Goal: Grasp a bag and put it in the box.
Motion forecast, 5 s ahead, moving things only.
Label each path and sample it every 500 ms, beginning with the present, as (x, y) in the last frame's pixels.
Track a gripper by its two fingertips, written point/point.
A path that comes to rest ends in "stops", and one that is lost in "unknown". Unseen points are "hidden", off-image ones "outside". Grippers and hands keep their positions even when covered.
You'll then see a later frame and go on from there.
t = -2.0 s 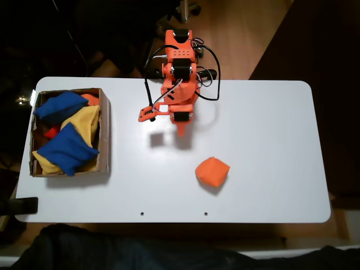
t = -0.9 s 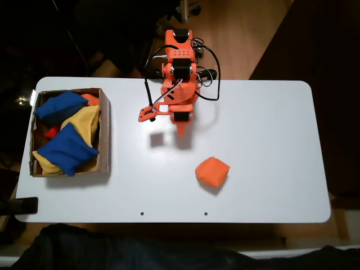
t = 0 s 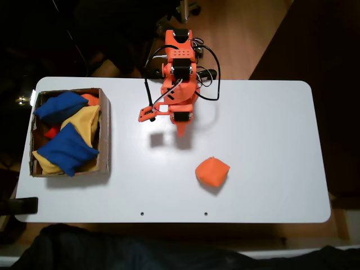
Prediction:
gripper: (181, 136)/(181, 136) (181, 136)/(181, 136) (182, 136)/(182, 136) (182, 136)/(182, 136) (186, 137)/(186, 137) (194, 137)/(194, 137) (203, 141)/(203, 141) (214, 145)/(214, 145) (219, 150)/(219, 150) (224, 153)/(224, 153) (220, 156)/(220, 156)

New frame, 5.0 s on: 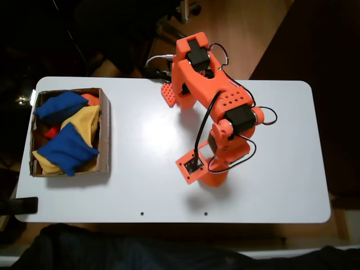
orange bean bag: (213, 172) (213, 172) (213, 172) (213, 172) (213, 172) (213, 172) (213, 172) (213, 172) (213, 172) (208, 170) (204, 168)
gripper: (220, 156)/(220, 156) (218, 161)/(218, 161) (218, 162)/(220, 164) (216, 163)/(225, 174) (213, 162)/(230, 184) (208, 161)/(229, 187) (205, 159)/(225, 184) (206, 157)/(225, 181) (204, 155)/(223, 178) (201, 157)/(216, 176) (200, 158)/(210, 169)

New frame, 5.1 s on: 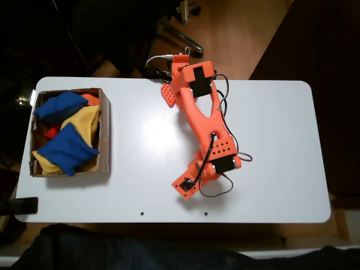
orange bean bag: (203, 168) (206, 169) (210, 173) (197, 175) (172, 171) (136, 153) (91, 138) (58, 129) (46, 127) stops
gripper: (200, 157)/(209, 168) (202, 157)/(210, 167) (210, 160)/(219, 171) (198, 164)/(207, 177) (172, 160)/(181, 173) (141, 147)/(148, 160) (97, 135)/(98, 148) (62, 125)/(59, 138) (53, 125)/(49, 139) stops

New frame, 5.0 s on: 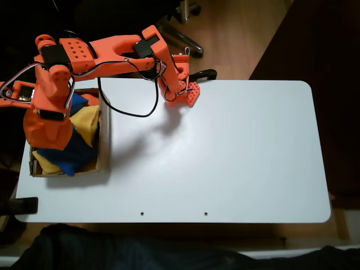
orange bean bag: (48, 128) (52, 142) (53, 146) stops
gripper: (54, 126)/(50, 139) (48, 124)/(41, 148) (49, 127)/(39, 155) (70, 129)/(60, 160) (100, 132)/(97, 162) (144, 133)/(155, 158) (180, 135)/(195, 151) (190, 140)/(198, 149) (193, 141)/(193, 142) (198, 141)/(198, 141) (189, 143)/(189, 143)

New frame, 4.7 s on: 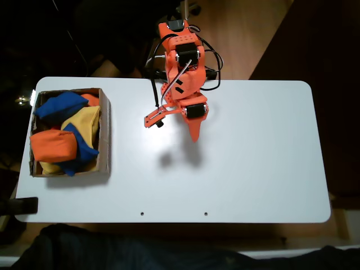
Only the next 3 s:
gripper: (195, 142)/(195, 142) (186, 143)/(186, 144) (183, 143)/(183, 143) (183, 141)/(183, 141) (185, 138)/(185, 138) (184, 136)/(184, 136) (183, 136)/(183, 136)

